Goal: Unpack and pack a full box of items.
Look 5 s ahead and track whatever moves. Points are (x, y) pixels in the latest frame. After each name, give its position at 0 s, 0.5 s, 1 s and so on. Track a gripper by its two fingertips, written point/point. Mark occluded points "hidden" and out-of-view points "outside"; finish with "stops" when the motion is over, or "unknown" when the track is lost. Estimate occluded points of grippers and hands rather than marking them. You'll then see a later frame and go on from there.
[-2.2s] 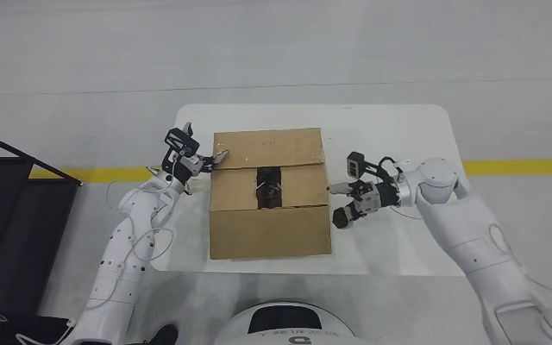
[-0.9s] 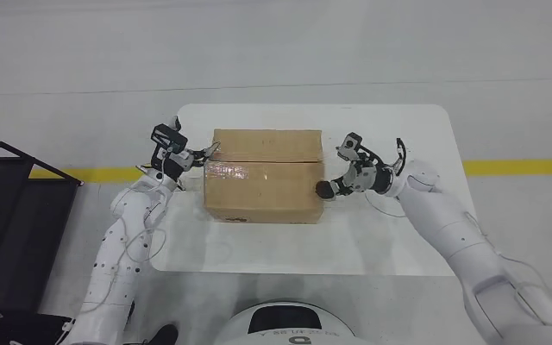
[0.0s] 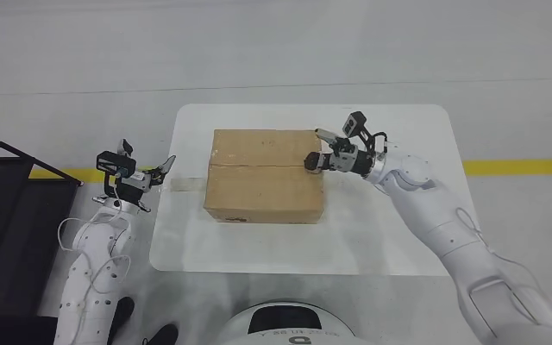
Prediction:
brown cardboard box: (265, 176) (265, 176) (270, 176) (275, 177) (282, 178) (289, 179) stops
clear tape strip: (184, 185) (185, 184) (199, 179) (212, 174) (216, 176) (221, 177) (228, 166) (236, 155) (246, 160) (257, 174) (269, 189)
robot's left gripper: (123, 142)/(177, 159) (154, 158)/(200, 182) (172, 149)/(215, 178) (189, 153)/(227, 184) (197, 153)/(236, 186) (189, 152)/(234, 182) (183, 136)/(234, 165) (208, 94)/(255, 138) (262, 52)/(293, 113) (296, 12)/(332, 83) (132, 80)/(208, 114)
robot's right gripper: (318, 129)/(305, 161) (315, 131)/(305, 163) (315, 131)/(305, 163) (315, 131)/(305, 163) (315, 131)/(305, 163) (315, 131)/(305, 163) (315, 131)/(305, 163) (329, 124)/(313, 157) (421, 113)/(373, 141) (447, 115)/(392, 142) (358, 113)/(333, 148)

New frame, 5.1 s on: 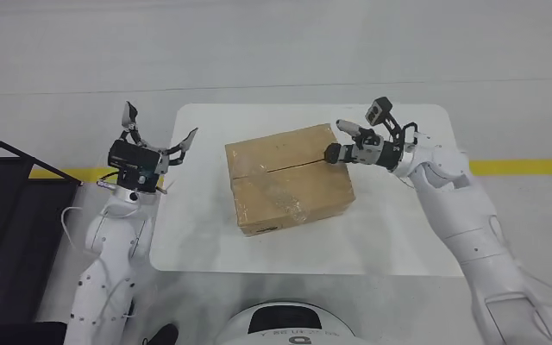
robot's left gripper: (126, 103)/(199, 131) (132, 149)/(191, 165) (168, 143)/(217, 171) (200, 144)/(239, 179) (213, 144)/(249, 181) stops
robot's right gripper: (340, 121)/(325, 153) (302, 138)/(309, 163) (301, 138)/(308, 163) (306, 139)/(311, 164) (308, 141)/(313, 165) (315, 138)/(312, 163) (322, 129)/(332, 141) (287, 178)/(322, 156) (272, 214)/(310, 175) (316, 233)/(332, 198) (310, 240)/(317, 221)

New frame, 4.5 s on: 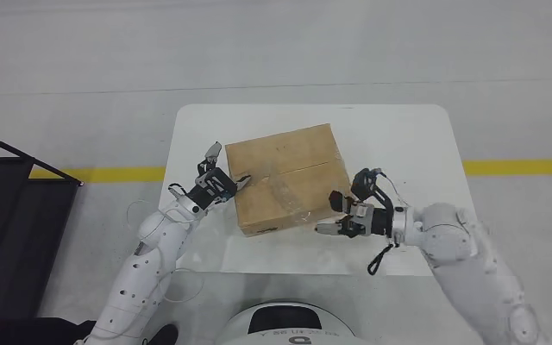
clear tape strip: (279, 194) (279, 194) (278, 193) (278, 191) (282, 187) (285, 183) (288, 176) (290, 168) stops
robot's right gripper: (316, 233)/(332, 198) (310, 240)/(317, 221) (299, 237)/(306, 223) (300, 233)/(303, 223) (301, 222)/(304, 215) (302, 207)/(303, 206) (330, 174)/(330, 174) (352, 141)/(368, 148) (337, 154)/(360, 156) (289, 189)/(301, 179) (242, 169)/(264, 175)

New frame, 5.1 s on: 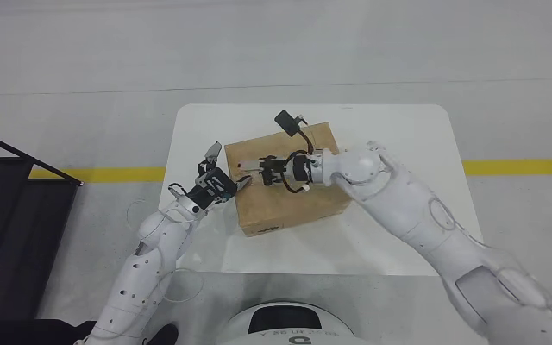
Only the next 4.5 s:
robot's left gripper: (216, 143)/(250, 180) (216, 143)/(250, 180) (216, 143)/(250, 180) (216, 143)/(250, 180) (216, 143)/(250, 180) (216, 143)/(250, 180) (216, 143)/(250, 180) (216, 143)/(250, 180) (216, 143)/(250, 180) (188, 127)/(234, 162)
robot's right gripper: (239, 165)/(264, 174) (231, 166)/(262, 176) (254, 156)/(280, 171) (237, 166)/(266, 176) (235, 160)/(265, 172) (260, 153)/(287, 169) (284, 142)/(307, 162) (310, 133)/(328, 158) (340, 121)/(352, 151) (385, 126)/(378, 155)

